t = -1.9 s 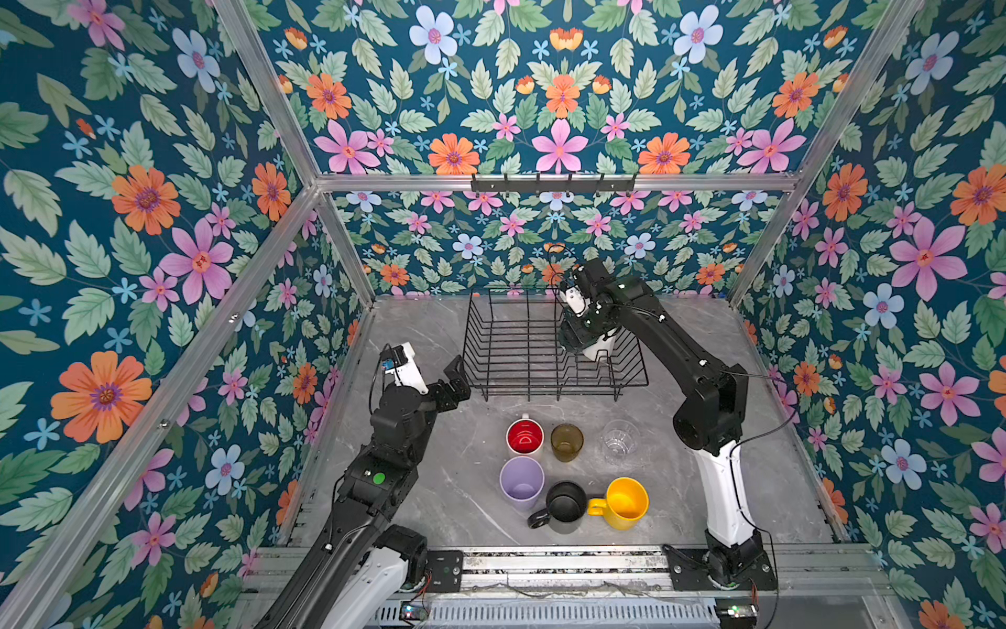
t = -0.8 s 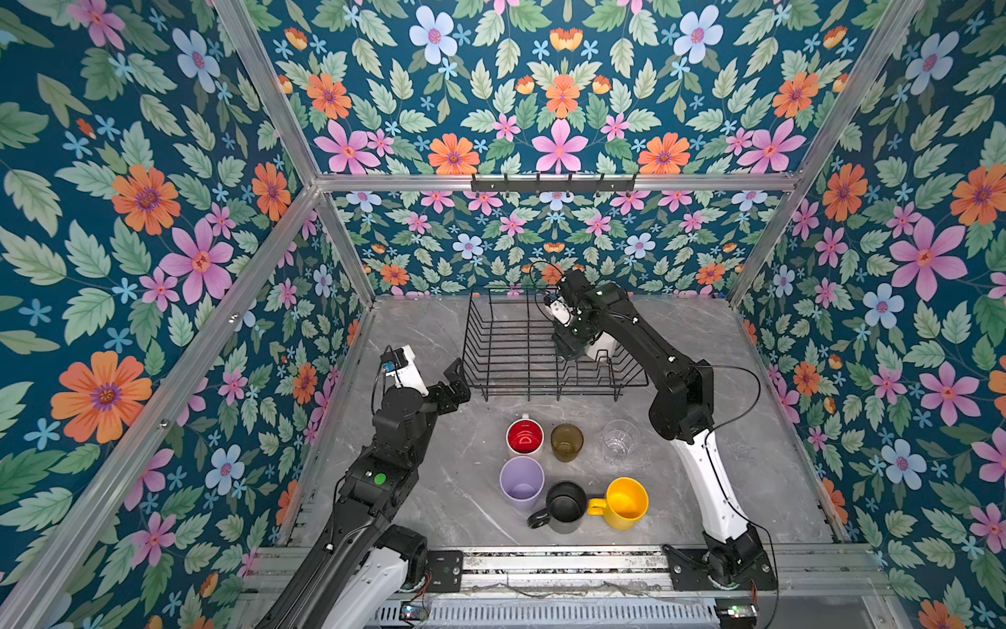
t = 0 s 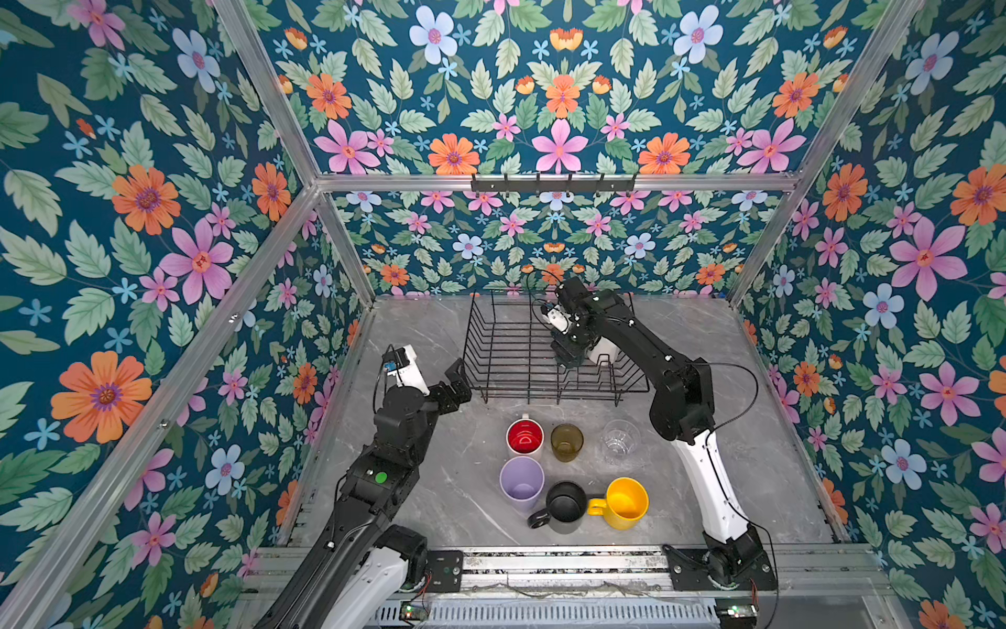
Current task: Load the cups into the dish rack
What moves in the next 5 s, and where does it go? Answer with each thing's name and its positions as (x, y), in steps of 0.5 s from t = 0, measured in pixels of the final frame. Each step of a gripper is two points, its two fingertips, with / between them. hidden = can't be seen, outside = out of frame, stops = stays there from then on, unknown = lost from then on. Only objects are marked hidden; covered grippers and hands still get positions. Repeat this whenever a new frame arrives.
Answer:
robot's left gripper: (422, 373)/(462, 362) (421, 372)/(461, 361) (419, 373)/(459, 362) (417, 378)/(457, 367) (442, 387)/(479, 379) (481, 418)/(508, 417) (496, 430)/(519, 430) (502, 431)/(524, 432) (508, 433)/(523, 434) (515, 432)/(517, 432) (508, 429)/(510, 429)
robot's right gripper: (562, 356)/(581, 338) (560, 357)/(582, 336) (558, 343)/(585, 325) (579, 364)/(610, 352) (587, 373)/(620, 365) (590, 375)/(623, 367) stops

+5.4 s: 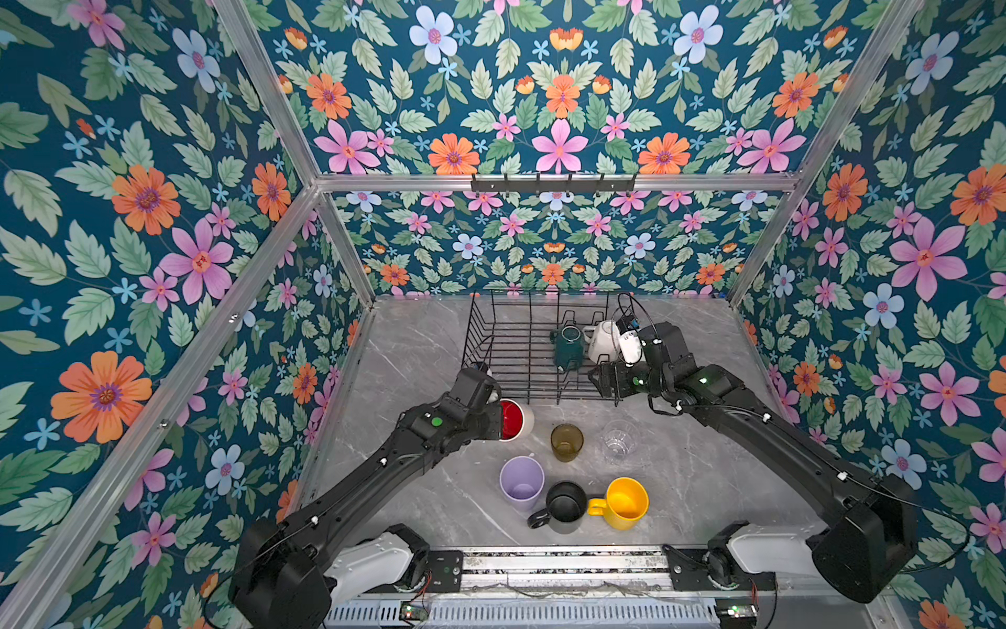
white mug with red interior: (512, 420) (510, 404) (525, 394) (540, 391) (544, 389) (545, 388) (544, 387) (544, 387) (544, 386) (550, 382) (559, 377)
robot's left gripper: (494, 419)/(496, 419) (484, 401)/(487, 401) (509, 387)/(511, 388) (525, 382)/(527, 383) (530, 378)/(532, 379) (533, 379)/(535, 380) (533, 378)/(534, 380) (533, 379)/(534, 380) (533, 378)/(534, 379) (532, 374)/(533, 376) (520, 360)/(536, 375)
robot's right gripper: (590, 376)/(622, 367) (578, 375)/(604, 366) (570, 379)/(583, 369) (565, 384)/(570, 374) (560, 389)/(560, 381) (551, 392)/(548, 384) (543, 391)/(540, 385) (541, 392)/(538, 386) (541, 391)/(538, 386) (543, 387)/(541, 381) (541, 382)/(543, 378)

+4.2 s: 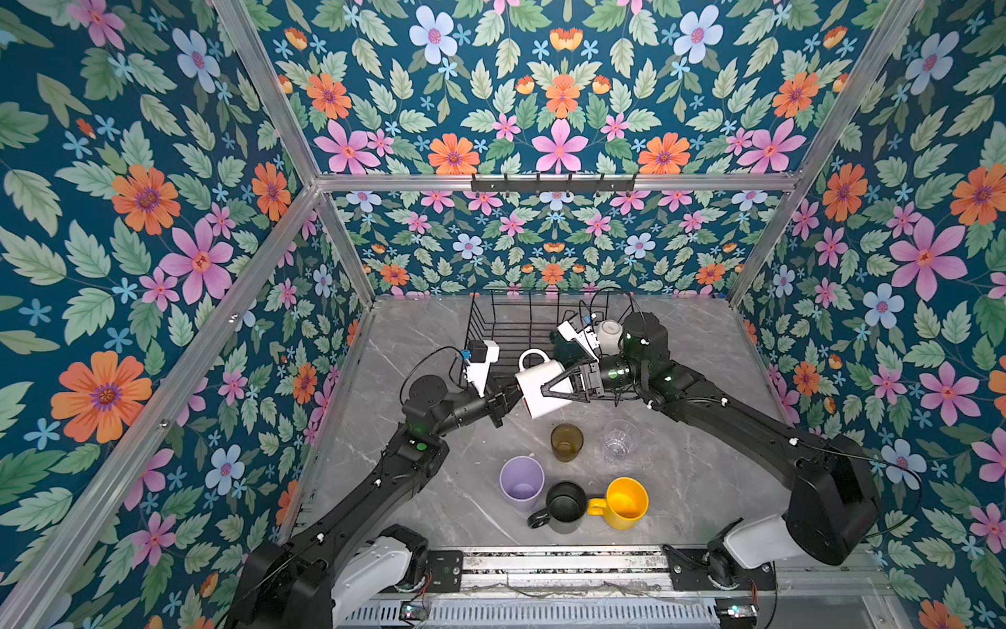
white mug with red interior: (544, 385) (553, 380) (563, 375) (580, 369) (602, 368) (610, 363) (611, 360) (611, 364) stops
robot's left gripper: (533, 376)/(534, 378) (526, 366)/(532, 372) (517, 359)/(537, 377) (499, 352)/(528, 366) (477, 347)/(510, 353) (469, 349)/(503, 354) (467, 352)/(501, 356) stops
robot's right gripper: (542, 390)/(540, 384) (541, 383)/(543, 379) (546, 379)/(548, 376) (577, 371)/(588, 368) (598, 372)/(624, 365) (603, 363)/(633, 354) (601, 364)/(629, 353) (600, 370)/(627, 357) (596, 375)/(622, 361) stops

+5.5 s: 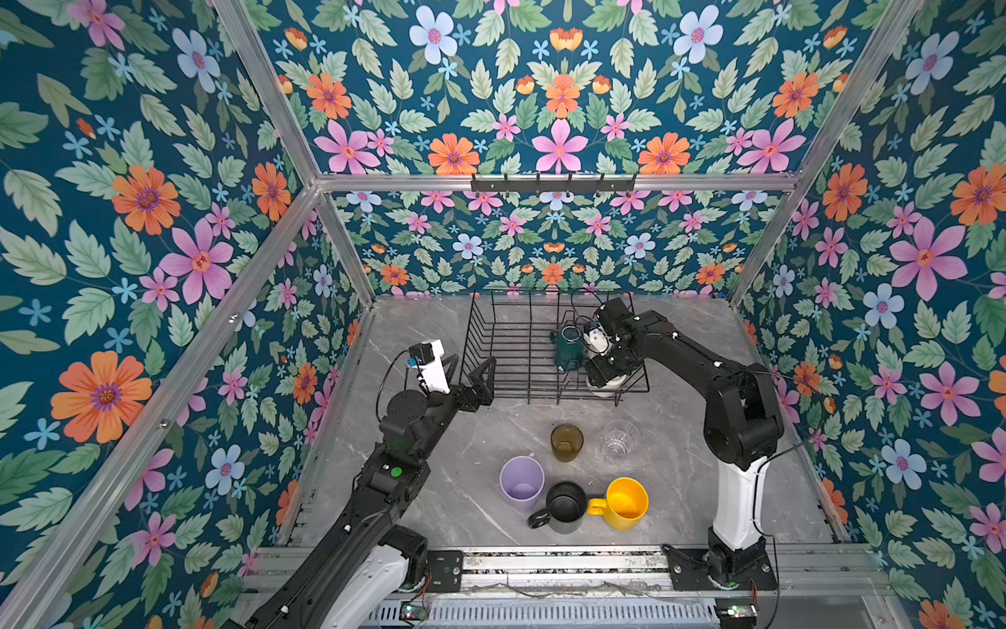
lavender cup: (522, 481) (522, 481) (522, 481) (522, 481) (522, 481) (522, 481) (522, 481) (522, 481) (522, 481) (518, 469) (505, 443)
robot's left gripper: (457, 357)/(494, 359) (456, 359)/(492, 360) (454, 358)/(491, 359) (450, 360)/(488, 359) (447, 370)/(485, 369) (467, 402)/(496, 404) (491, 439)/(518, 445) (495, 462)/(520, 470) (502, 465)/(514, 469) (503, 465)/(505, 465) (484, 435)/(486, 436)
robot's right gripper: (594, 382)/(619, 369) (594, 384)/(621, 369) (595, 384)/(625, 369) (596, 375)/(628, 361) (599, 361)/(635, 353) (598, 361)/(634, 355) (597, 365)/(632, 359) (596, 366)/(632, 361) (597, 369)/(632, 364) (597, 372)/(631, 367) (588, 364)/(620, 359)

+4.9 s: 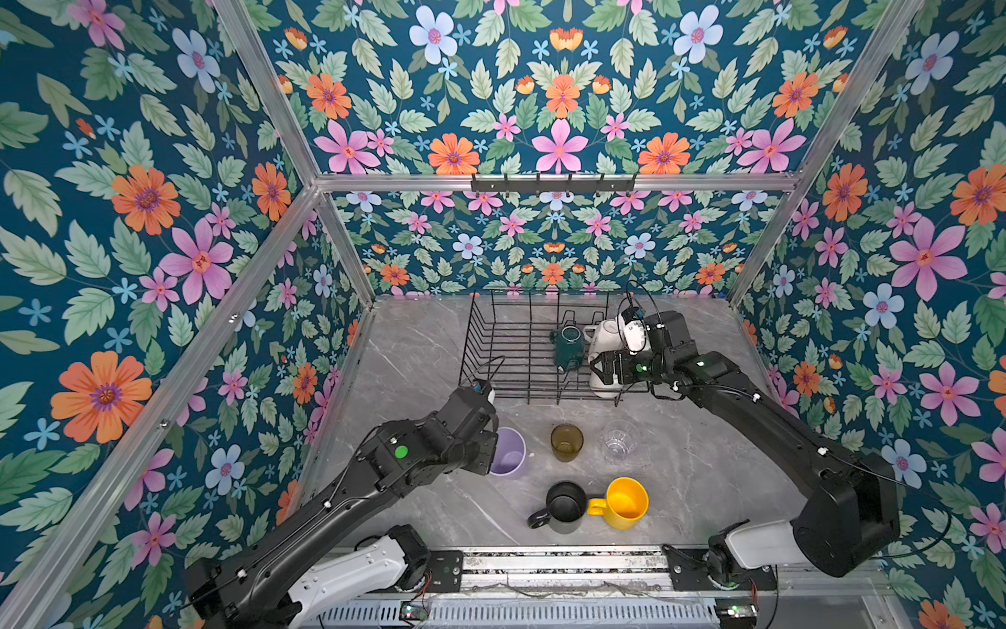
lavender cup: (503, 453) (515, 404) (526, 374) (537, 373) (548, 372) (555, 371) (554, 370) (563, 362) (590, 343) (590, 345) (583, 353)
robot's left gripper: (487, 445)/(488, 445) (494, 387)/(495, 387) (507, 369)/(508, 369) (522, 365)/(522, 365) (526, 363)/(526, 363) (526, 365)/(526, 365) (526, 364)/(526, 365) (524, 363)/(528, 367) (475, 356)/(502, 356) (447, 363)/(483, 359) (443, 366)/(480, 361)
robot's right gripper: (591, 365)/(624, 361) (578, 363)/(598, 356) (582, 364)/(593, 354) (578, 367)/(582, 356) (565, 376)/(561, 364) (560, 377)/(555, 366) (559, 375)/(555, 368) (568, 362)/(566, 357) (599, 346)/(612, 342) (593, 350)/(617, 343) (582, 361)/(605, 350)

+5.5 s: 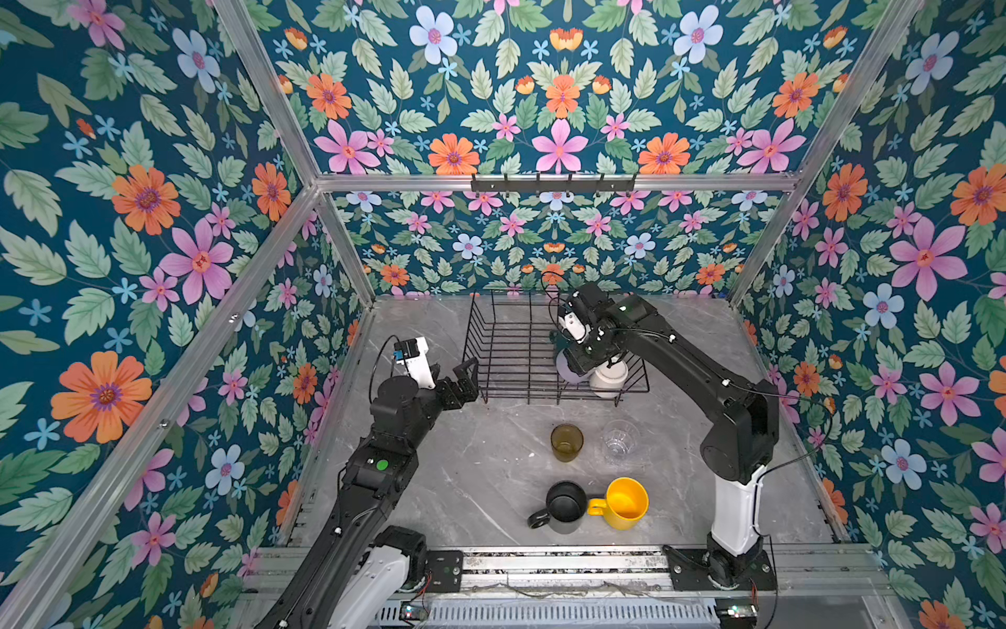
robot's right gripper: (573, 367)/(595, 354) (570, 376)/(590, 362) (571, 381)/(591, 366) (571, 382)/(591, 368) (570, 376)/(590, 361) (571, 380)/(590, 365) (567, 386)/(585, 371) (563, 387)/(585, 369) (562, 380)/(586, 361) (595, 384)/(624, 371) (624, 432)/(654, 427)

